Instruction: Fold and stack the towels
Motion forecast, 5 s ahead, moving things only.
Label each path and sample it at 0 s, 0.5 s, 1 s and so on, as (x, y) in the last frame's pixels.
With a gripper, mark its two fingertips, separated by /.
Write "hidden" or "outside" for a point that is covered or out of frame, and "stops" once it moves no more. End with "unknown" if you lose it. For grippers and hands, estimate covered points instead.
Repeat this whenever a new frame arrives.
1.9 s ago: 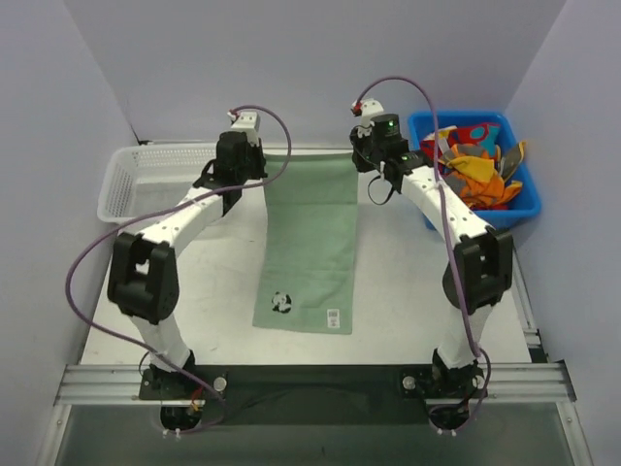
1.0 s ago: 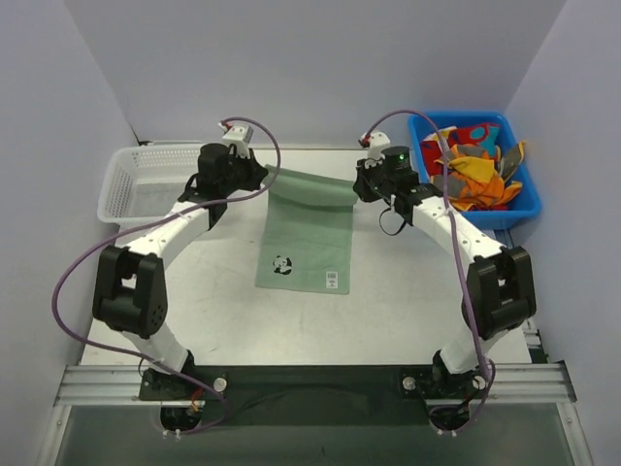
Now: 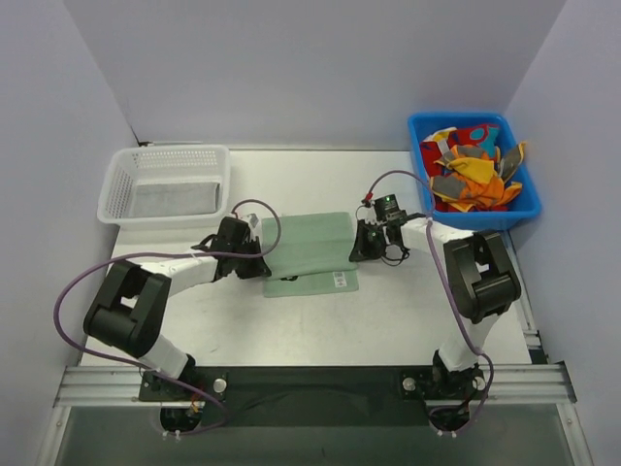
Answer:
green towel: (310, 254) (312, 255) (314, 256) (315, 258) (314, 261) (314, 261) (314, 261) (314, 262) (314, 263) (313, 263) (313, 273)
robot's left gripper: (269, 272)/(269, 272) (272, 270)/(272, 270) (269, 248)/(269, 248) (271, 279)/(271, 279) (256, 278)/(279, 275) (269, 256)/(291, 259) (280, 274)/(295, 276) (279, 290)/(292, 293) (281, 312)/(294, 316) (277, 293)/(290, 294) (275, 311)/(285, 311)
robot's right gripper: (352, 259)/(352, 259) (359, 255)/(360, 255) (361, 243)/(361, 243) (359, 268)/(360, 268) (353, 271)/(369, 269) (342, 254)/(357, 249) (337, 264)/(348, 260) (339, 276)/(348, 272) (342, 268)/(351, 265) (345, 281)/(351, 281) (350, 302)/(356, 302)

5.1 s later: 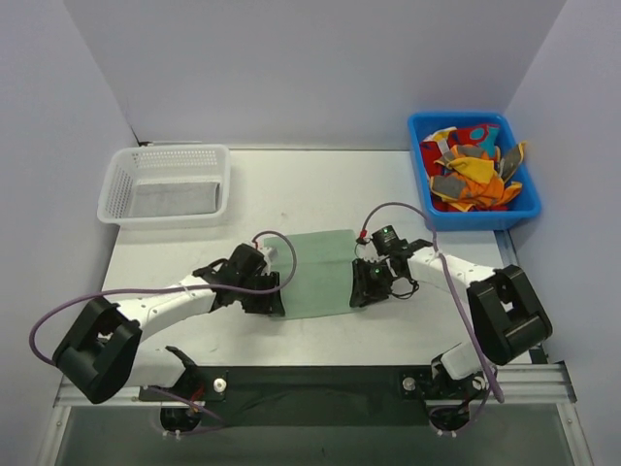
robot's left gripper: (271, 312)/(284, 312) (282, 242)/(294, 238) (286, 240)/(295, 236) (282, 241)/(291, 234) (293, 231)/(302, 226) (289, 270)/(293, 268) (283, 273)/(287, 269) (286, 235)/(292, 230) (274, 242)/(279, 237) (256, 223)/(271, 218) (273, 220)/(288, 223)
robot's right gripper: (351, 304)/(357, 304) (323, 228)/(333, 229) (321, 226)/(329, 229) (341, 221)/(348, 225) (326, 215)/(334, 219) (310, 254)/(317, 257) (351, 248)/(357, 254) (330, 213)/(338, 217) (322, 225)/(328, 230) (346, 218)/(356, 221) (358, 227)/(367, 226)

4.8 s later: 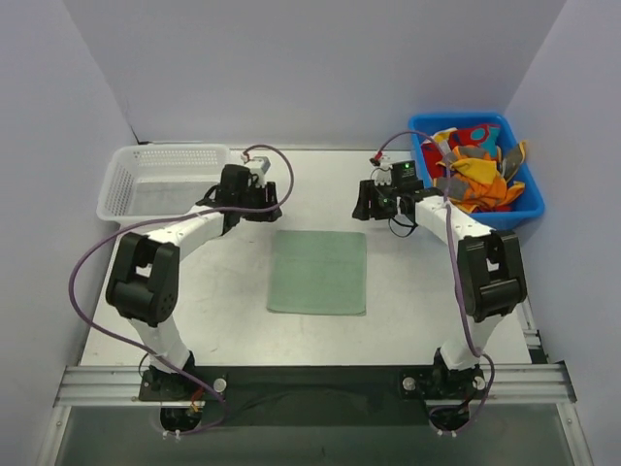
green towel: (318, 273) (318, 273) (317, 272) (316, 272) (316, 272) (316, 272) (316, 272) (320, 262) (321, 271) (321, 281) (320, 290)
robot's left gripper: (265, 211)/(282, 213) (275, 228)/(287, 232) (276, 229)/(284, 232) (277, 231)/(281, 232) (277, 231)/(281, 232) (278, 231)/(279, 232) (276, 232)/(277, 232) (272, 224)/(274, 225) (272, 239)/(274, 240) (275, 264)/(277, 265) (274, 290)/(276, 290)
robot's right gripper: (355, 214)/(365, 213) (360, 235)/(368, 233) (358, 234)/(367, 232) (351, 238)/(359, 235) (351, 234)/(360, 231) (354, 232)/(356, 231) (355, 231)/(355, 231) (359, 214)/(359, 214) (363, 230)/(363, 230) (369, 252)/(369, 252) (367, 280)/(367, 280)

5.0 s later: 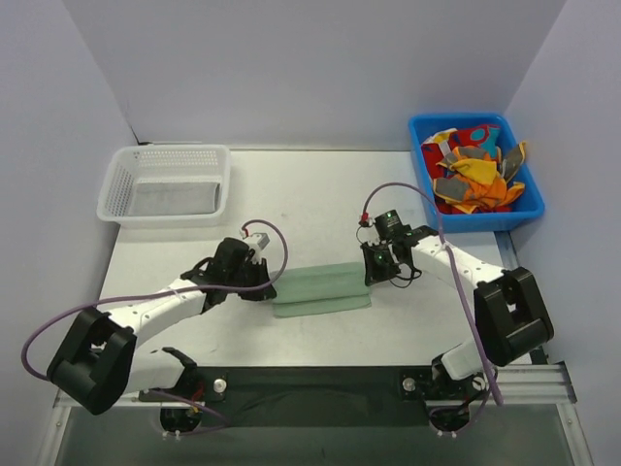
robot's left gripper: (273, 292)/(275, 292) (276, 297)/(278, 297) (270, 283)/(272, 283) (267, 285)/(269, 285) (267, 295)/(269, 295) (255, 289)/(275, 287) (274, 302)/(285, 301) (264, 297)/(281, 295) (281, 277)/(291, 273) (271, 275)/(276, 270) (268, 260)/(277, 254)
robot's right gripper: (367, 282)/(367, 282) (363, 290)/(363, 290) (363, 285)/(363, 285) (362, 280)/(362, 280) (362, 286)/(363, 286) (356, 285)/(368, 283) (347, 294)/(354, 294) (345, 286)/(352, 285) (312, 273)/(323, 276) (338, 259)/(345, 266) (343, 248)/(350, 253)

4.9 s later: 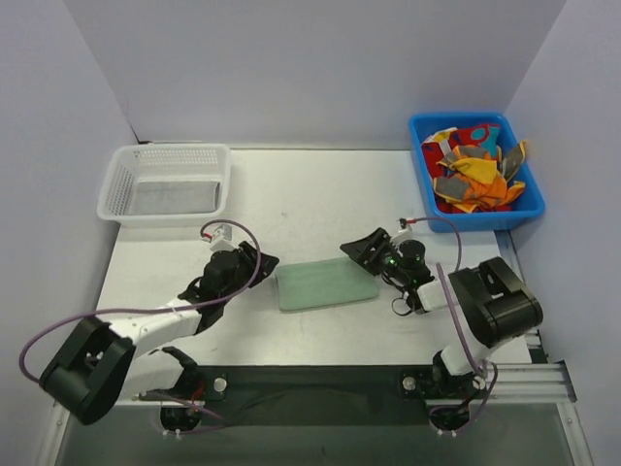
green towel: (326, 284) (326, 284) (328, 285) (331, 286) (331, 286) (333, 286) (341, 286) (335, 286) (330, 285) (313, 270) (269, 224)
robot's left gripper: (267, 264)/(277, 258) (288, 289)/(297, 284) (273, 297)/(286, 288) (207, 264)/(232, 251) (194, 277)/(223, 266) (197, 277)/(224, 266) (230, 285)/(253, 270) (266, 291)/(289, 276) (283, 285)/(295, 276) (281, 279)/(283, 278) (249, 203)/(251, 203)
robot's right gripper: (344, 250)/(351, 256) (346, 272)/(354, 278) (360, 284)/(371, 292) (295, 278)/(310, 270) (280, 316)/(291, 302) (286, 304)/(286, 304) (295, 295)/(295, 295) (287, 294)/(287, 294) (286, 290)/(286, 289) (280, 295)/(297, 284) (310, 287)/(335, 269)

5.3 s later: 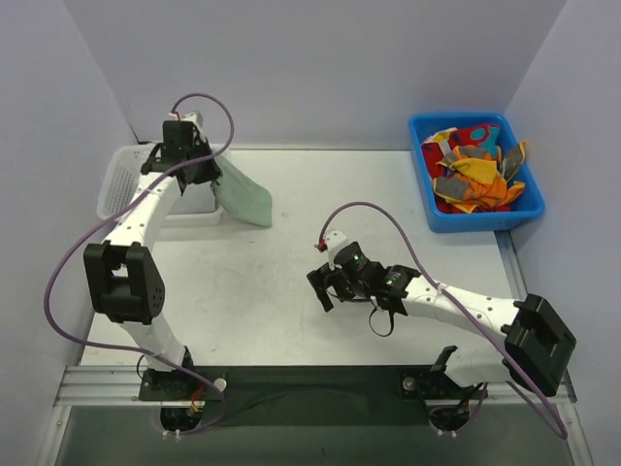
green towel: (240, 194) (202, 171) (194, 177) (186, 188) (184, 192) (180, 194) stops
robot's left gripper: (218, 173)/(220, 172) (162, 153)/(164, 153) (160, 166)/(162, 165) (153, 169)/(155, 168) (147, 175)/(149, 175) (134, 182)/(148, 180) (123, 185)/(155, 181) (173, 173)/(207, 168) (185, 232)/(217, 226) (199, 240)/(230, 237) (199, 240)/(230, 236)
robot's right gripper: (318, 295)/(344, 275) (309, 294)/(334, 274) (305, 295)/(329, 274) (305, 297)/(329, 276) (305, 298)/(328, 277) (304, 298)/(327, 277) (307, 295)/(331, 274) (345, 245)/(377, 236) (393, 213)/(428, 218) (414, 198)/(449, 210) (409, 203)/(443, 214)

